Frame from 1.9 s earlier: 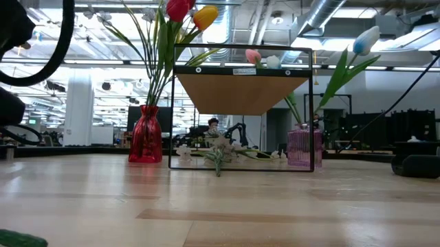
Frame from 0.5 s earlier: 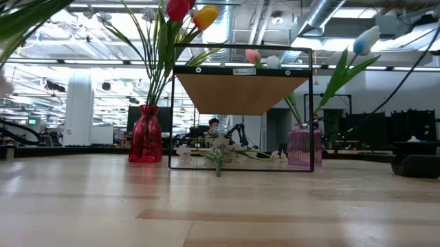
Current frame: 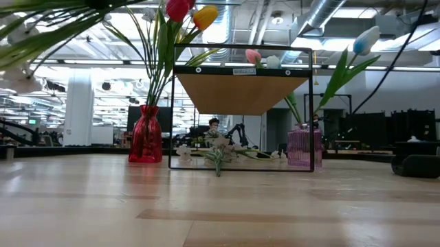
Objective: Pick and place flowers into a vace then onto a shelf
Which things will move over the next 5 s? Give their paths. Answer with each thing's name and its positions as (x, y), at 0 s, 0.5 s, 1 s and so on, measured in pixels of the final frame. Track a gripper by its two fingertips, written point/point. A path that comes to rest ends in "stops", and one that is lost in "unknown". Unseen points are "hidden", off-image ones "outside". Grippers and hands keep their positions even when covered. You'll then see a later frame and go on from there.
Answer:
white blossom bunch: (54, 31) (65, 32) (76, 34) (82, 36) (80, 44) (82, 49) (85, 52) hidden hidden hidden (297, 5)
robot's left gripper: (100, 13)/(98, 13) (116, 23)/(115, 22) (115, 24)/(114, 23) (117, 23)/(116, 22) (119, 20)/(116, 19) (120, 19)/(102, 9) outside outside outside outside outside
robot's right gripper: outside outside outside/(156, 2) (146, 15)/(153, 17) (155, 23)/(156, 23) (156, 24)/(156, 24) (161, 25)/(161, 25) outside outside outside outside

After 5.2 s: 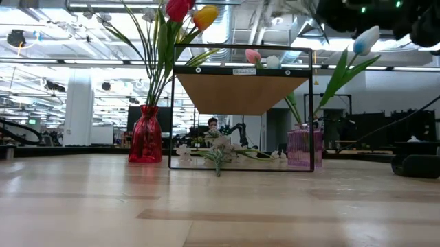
white blossom bunch: (297, 5) (294, 22) (294, 30) (293, 15) (324, 2) (346, 3) hidden hidden hidden hidden hidden
robot's right gripper: (312, 17)/(312, 17) (314, 38)/(314, 38) (313, 51)/(313, 51) (306, 36)/(306, 36) outside outside outside outside outside outside outside

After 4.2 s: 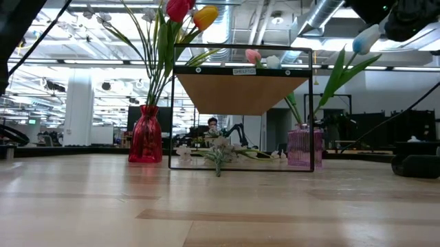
white blossom bunch: hidden hidden hidden (303, 2) (301, 2) (300, 3) (302, 10) (305, 20) (309, 31) (310, 39) (311, 46)
robot's right gripper: outside outside outside outside outside outside outside (297, 23)/(297, 23) (301, 52)/(301, 52) (306, 65)/(306, 65) (309, 64)/(309, 64)

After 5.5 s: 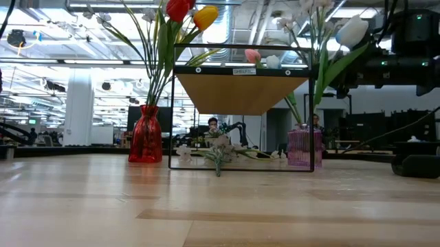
white blossom bunch: (310, 54) (306, 59) (301, 64) (296, 67) (291, 69) (287, 71) (288, 72) (293, 77) stops
robot's right gripper: (302, 73)/(302, 73) (298, 79)/(298, 79) (296, 88)/(296, 89) (296, 99)/(296, 99) (297, 98)/(296, 100) (298, 100)/(296, 105) (299, 103)/(296, 108) (301, 109)/(298, 112) (313, 110)/(310, 113) (322, 116)/(323, 115) (336, 105)/(344, 104)

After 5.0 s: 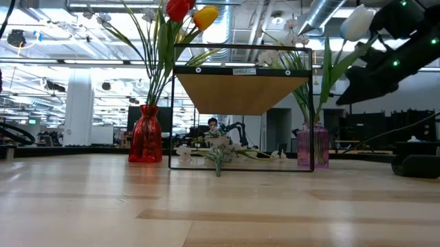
robot's left gripper: outside outside outside outside outside outside outside outside outside (219, 6)/outside (220, 131)/(224, 138)
robot's right gripper: (336, 105)/(344, 104) (339, 58)/(347, 59) outside outside outside outside outside outside outside outside outside

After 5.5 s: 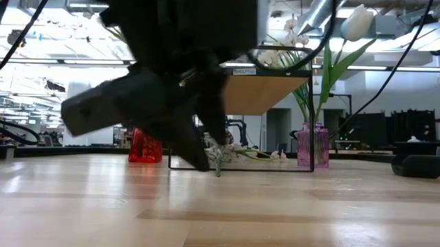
white blossom bunch: (224, 155) (224, 155) (224, 155) (224, 155) (235, 155) (254, 156) (273, 157) (270, 150) (252, 138) (234, 126) (222, 134)
robot's left gripper: (218, 142)/(200, 165) (241, 135)/(234, 153) (226, 70)/(248, 72) (215, 129)/(240, 130) (206, 166)/(226, 170) (203, 184)/(220, 188) (207, 190)/(207, 190) (193, 179)/(194, 179) (134, 141)/(134, 141) (93, 57)/(93, 57) outside

